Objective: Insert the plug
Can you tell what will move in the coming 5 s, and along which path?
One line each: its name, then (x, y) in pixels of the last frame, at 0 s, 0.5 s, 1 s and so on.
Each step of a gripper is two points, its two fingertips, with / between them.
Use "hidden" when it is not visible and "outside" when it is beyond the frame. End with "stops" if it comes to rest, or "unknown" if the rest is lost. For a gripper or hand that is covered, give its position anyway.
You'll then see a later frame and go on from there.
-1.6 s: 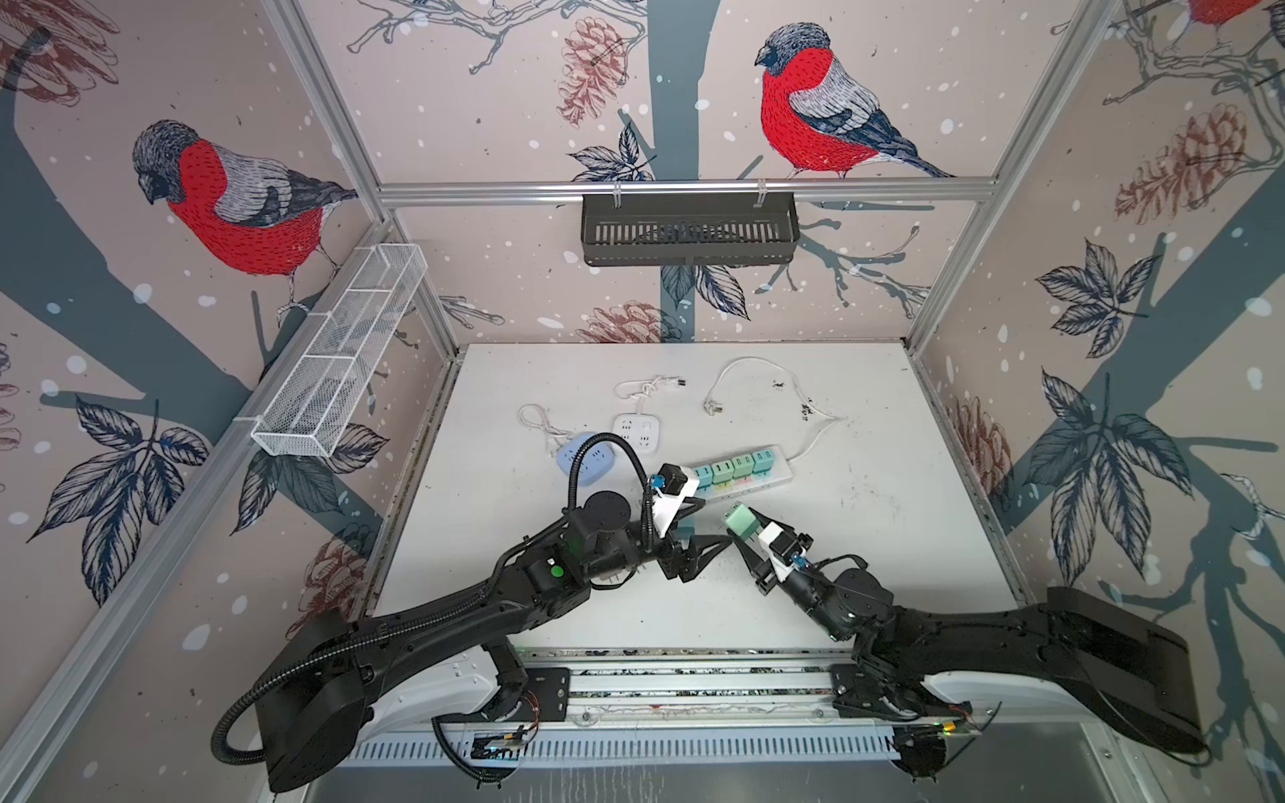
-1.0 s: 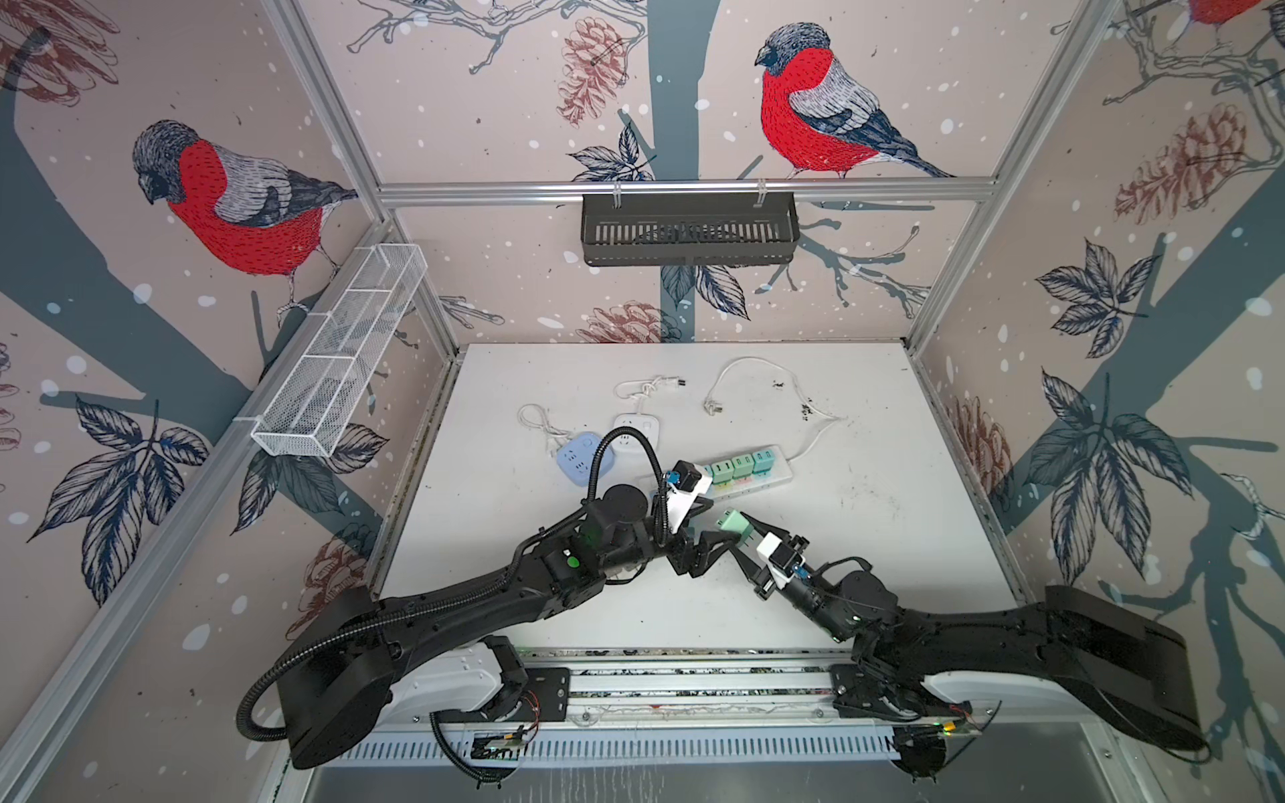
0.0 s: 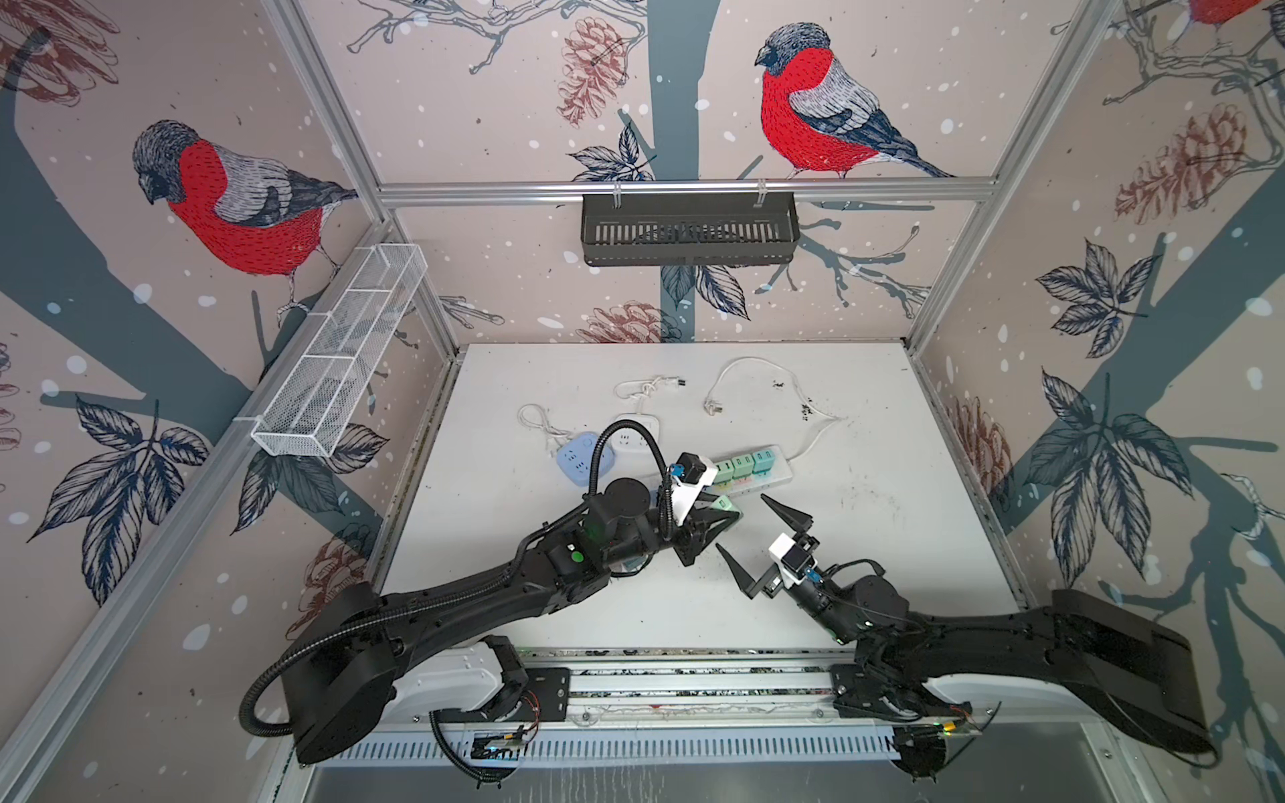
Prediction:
light green plug: (721, 506) hidden hidden hidden hidden hidden hidden (693, 482) (696, 479) (703, 474) (707, 470)
robot's left gripper: (728, 502)/(737, 514) (657, 464)/(670, 475) (655, 475)/(664, 488) (650, 470)/(658, 482) (677, 472)/(683, 485) (685, 476)/(690, 489) (688, 476)/(693, 489) (697, 470)/(703, 482) (699, 474)/(706, 485) (713, 462)/(718, 473) (698, 432)/(721, 474)
robot's right gripper: (718, 543)/(761, 497) (760, 496)/(811, 468) (805, 465)/(857, 461) stops

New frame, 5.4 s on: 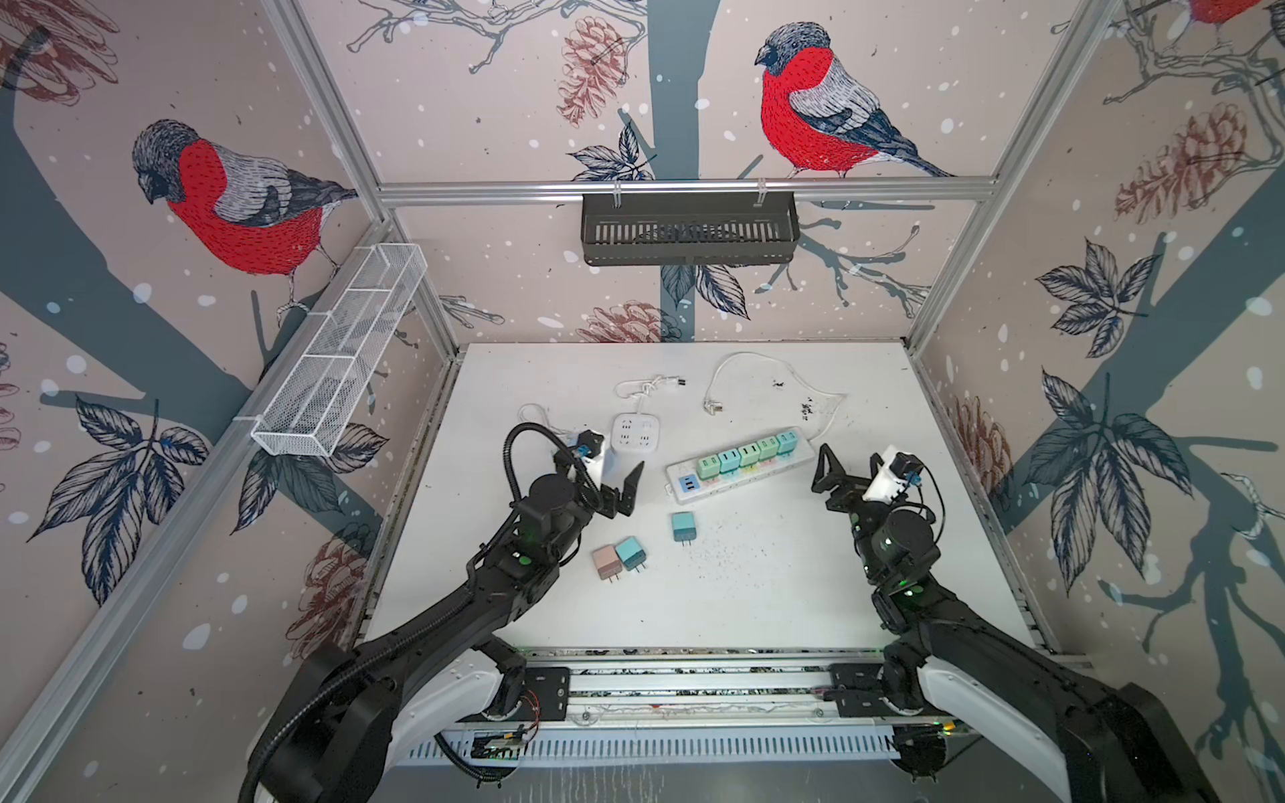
white square socket: (636, 432) (636, 432) (636, 432) (636, 432) (636, 432) (636, 432) (639, 436) (639, 452) (642, 469) (646, 487) (646, 492)
robot's left gripper: (594, 443)/(642, 464) (512, 494)/(559, 477) (510, 497)/(557, 478) (511, 494)/(557, 475) (568, 396)/(611, 387) (607, 380)/(645, 378) (623, 393)/(656, 394) (626, 424)/(653, 423) (630, 462)/(657, 458) (621, 454)/(651, 450) (539, 483)/(586, 478)
robot's right gripper: (823, 447)/(871, 456) (709, 418)/(757, 412) (648, 407)/(695, 398) (626, 417)/(664, 408) (638, 423)/(676, 415) (655, 426)/(694, 417) (659, 433)/(698, 424) (666, 440)/(705, 431) (682, 458)/(722, 448) (704, 491)/(745, 482) (695, 519)/(738, 505)

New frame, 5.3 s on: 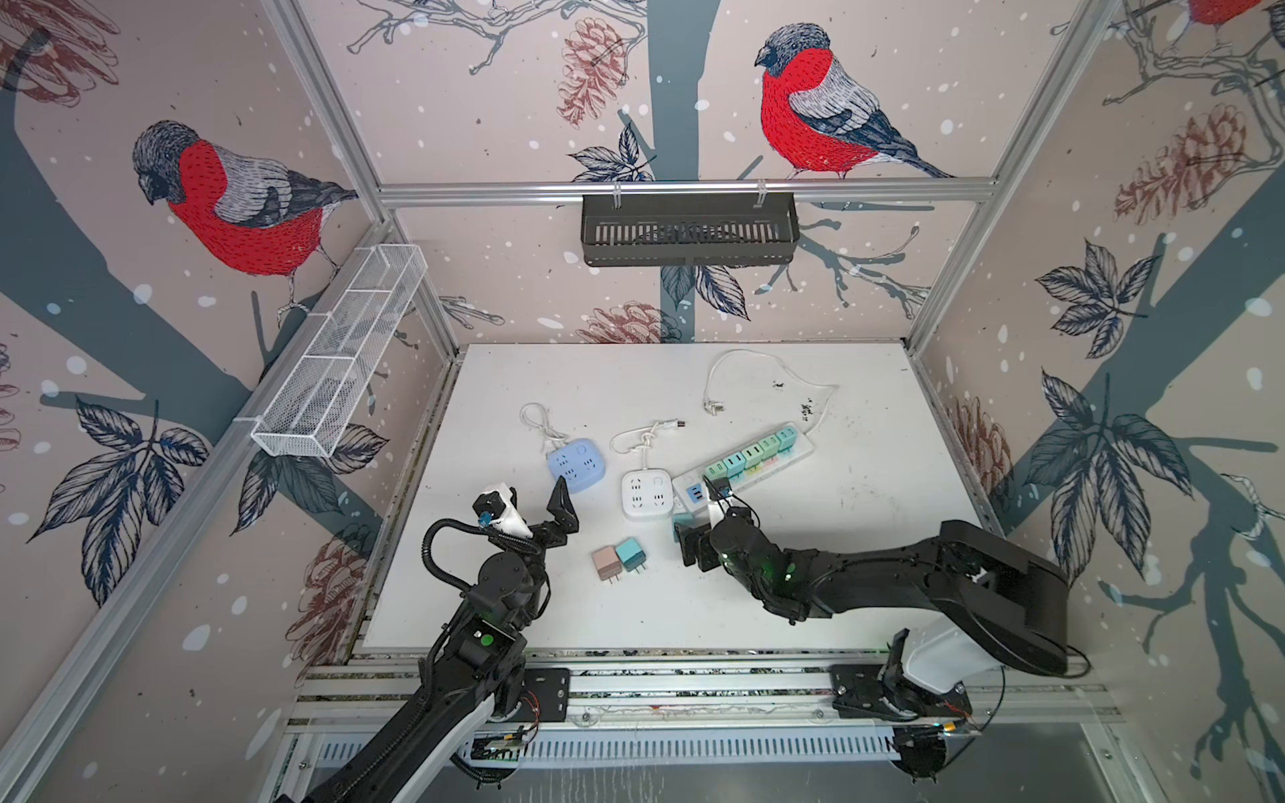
teal plug: (683, 526) (683, 526) (683, 526) (683, 526) (687, 526) (711, 507) (736, 495) (742, 499) (738, 508) stops
robot's left gripper: (515, 489)/(562, 479) (523, 497)/(571, 487) (520, 492)/(568, 482) (520, 492)/(567, 481) (521, 493)/(569, 483) (539, 487)/(585, 484) (608, 478)/(642, 494) (675, 494)/(706, 525) (700, 497)/(728, 529) (722, 498)/(742, 523) (734, 506)/(741, 514)
robot's right gripper: (675, 525)/(718, 509) (659, 531)/(698, 515) (656, 536)/(692, 521) (666, 536)/(697, 523) (676, 535)/(695, 528) (698, 515)/(717, 506) (724, 502)/(744, 489) (731, 509)/(750, 492) (726, 515)/(744, 496) stops

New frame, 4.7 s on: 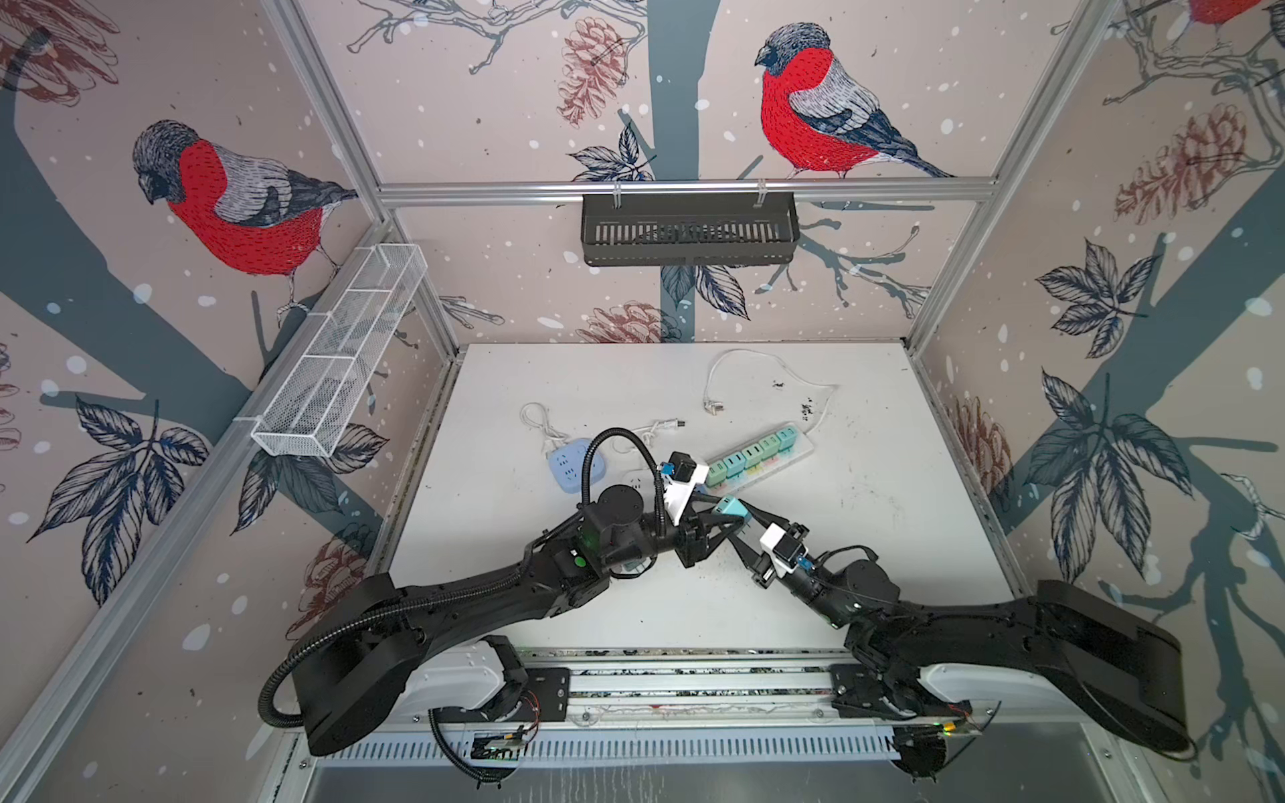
teal plug: (733, 510) (737, 508) (677, 455) hidden hidden hidden (655, 486) stops
robot's left gripper: (729, 503)/(743, 521) (735, 503)/(743, 513) (663, 435)/(673, 443) (651, 426)/(660, 439) (648, 441)/(654, 455) (649, 472)/(653, 486) (657, 480)/(659, 494) (663, 482)/(663, 496) stops
robot's right gripper: (720, 525)/(737, 503) (719, 532)/(749, 497) (752, 512)/(803, 473) (822, 460)/(876, 453) (842, 453)/(892, 456) stops

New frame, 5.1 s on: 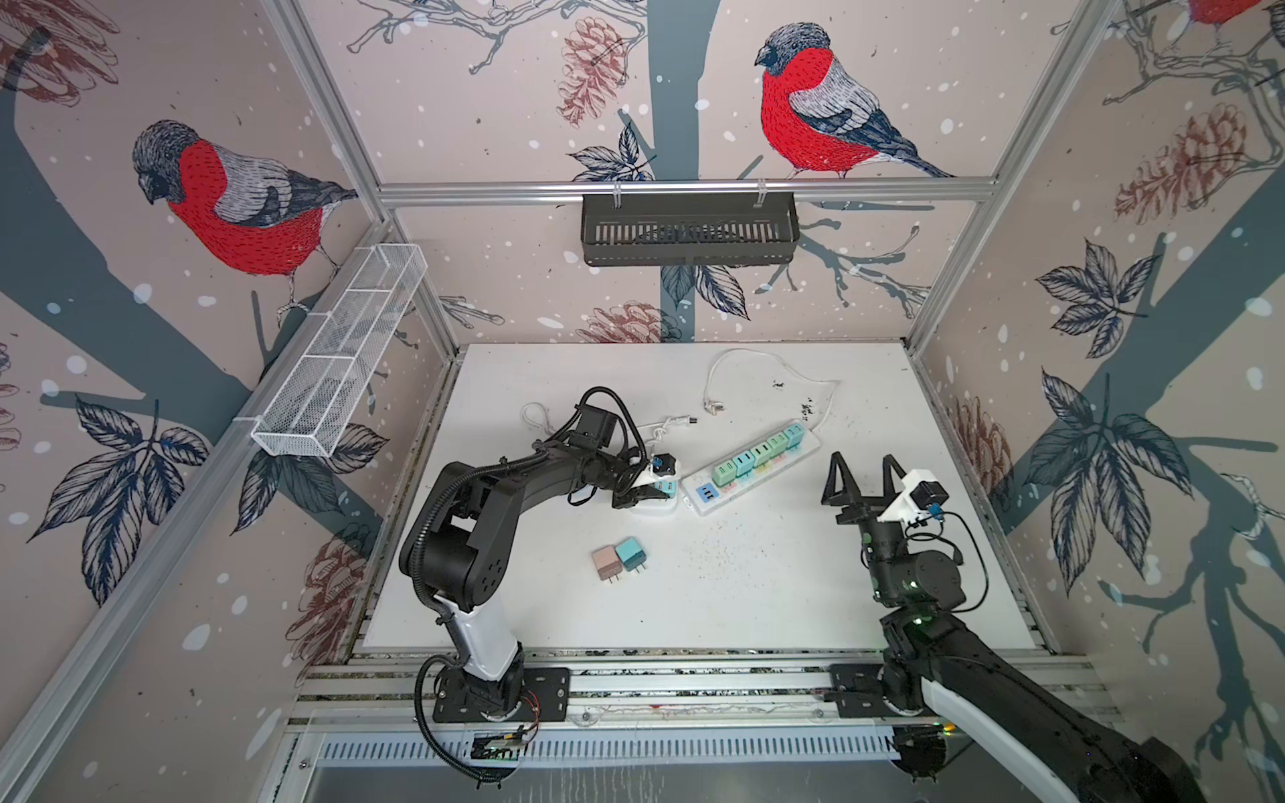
robot's left gripper: (667, 484)/(666, 498) (661, 474)/(661, 487) (658, 473)/(659, 496) (646, 443)/(656, 491) (548, 426)/(598, 425) (503, 489)/(545, 462) (499, 503)/(545, 477) stops
robot's right gripper: (836, 454)/(885, 457) (836, 454)/(885, 457) (835, 454)/(884, 457) (833, 455)/(882, 457) (821, 450)/(866, 461) (756, 457)/(796, 457) (661, 503)/(693, 488) (630, 548)/(660, 526) (623, 565)/(651, 541) stops

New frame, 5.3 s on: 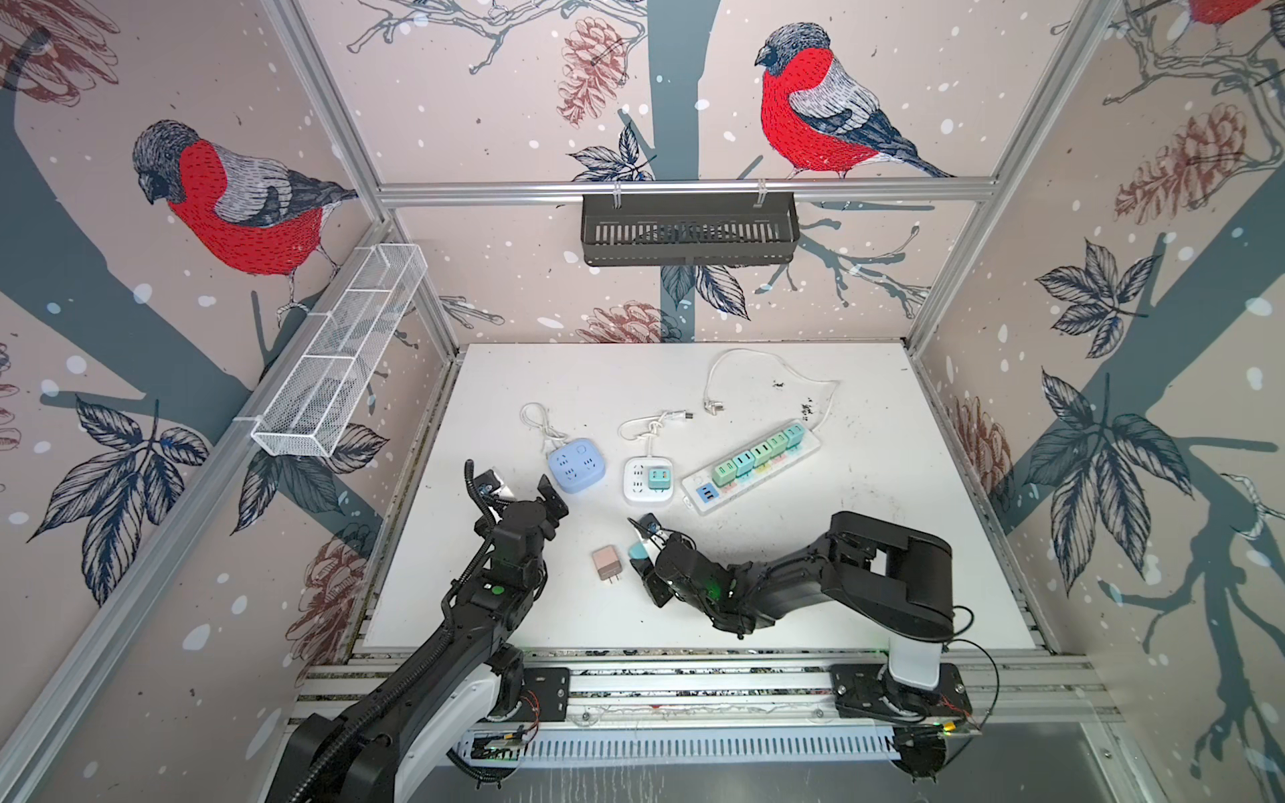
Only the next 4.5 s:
teal plug: (640, 556) (680, 541) (712, 528) (737, 520) (740, 522) (736, 518) (730, 505) (700, 454) hidden hidden
robot's left gripper: (499, 503)/(544, 478) (525, 471)/(569, 459) (621, 452)/(650, 463) (691, 477)/(714, 500) (717, 499)/(736, 523) (732, 513)/(745, 530) (724, 521)/(733, 532) (688, 444)/(700, 455) (650, 346)/(664, 359) (625, 399)/(630, 413)
robot's right gripper: (632, 563)/(648, 548) (670, 544)/(686, 528) (712, 521)/(730, 502) (722, 527)/(739, 505) (728, 530)/(744, 508) (721, 529)/(737, 507) (710, 537)/(725, 515) (736, 523)/(789, 482) (819, 472)/(877, 461) (844, 459)/(897, 467)

